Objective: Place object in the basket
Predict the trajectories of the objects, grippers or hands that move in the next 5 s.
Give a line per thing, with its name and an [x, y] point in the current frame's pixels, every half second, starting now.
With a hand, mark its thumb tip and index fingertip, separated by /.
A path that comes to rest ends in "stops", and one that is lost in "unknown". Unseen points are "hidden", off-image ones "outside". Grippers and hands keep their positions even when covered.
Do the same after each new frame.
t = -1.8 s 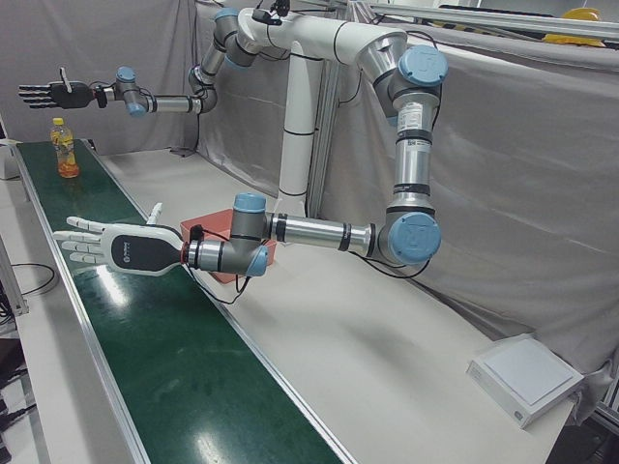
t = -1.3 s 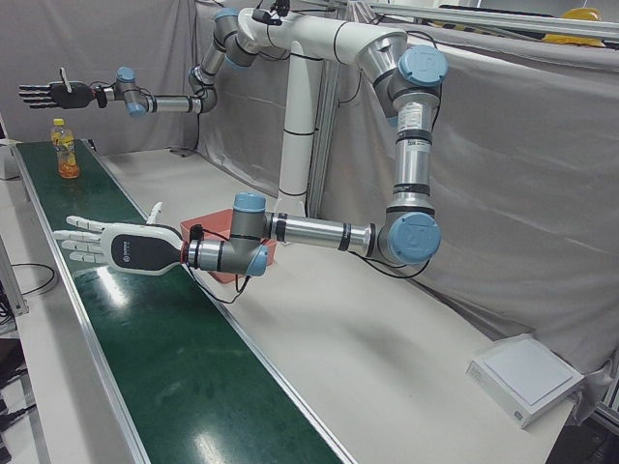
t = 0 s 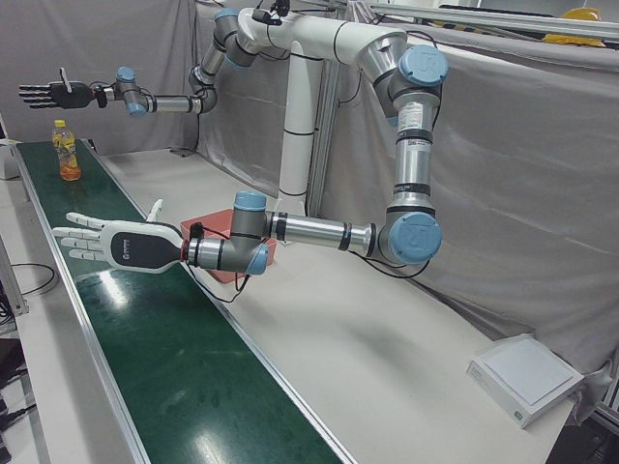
right robot hand: [161, 200]/[68, 216] [161, 199]/[69, 214] [161, 199]/[70, 214] [161, 198]/[70, 213] [161, 195]/[69, 208] [161, 192]/[69, 203] [162, 189]/[69, 200] stops

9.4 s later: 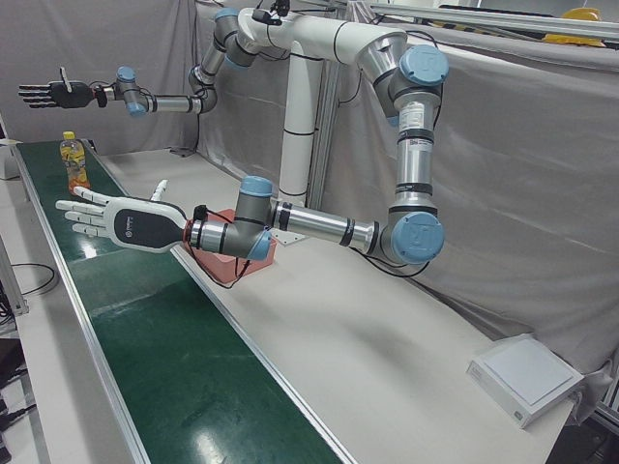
right robot hand: [165, 181]/[74, 189] [165, 188]/[75, 200] [165, 196]/[76, 210] [164, 198]/[76, 214] [164, 198]/[76, 214] [164, 197]/[76, 213] [164, 196]/[76, 211] [164, 195]/[77, 211] [164, 196]/[77, 212] [163, 199]/[78, 216] [162, 199]/[78, 217]

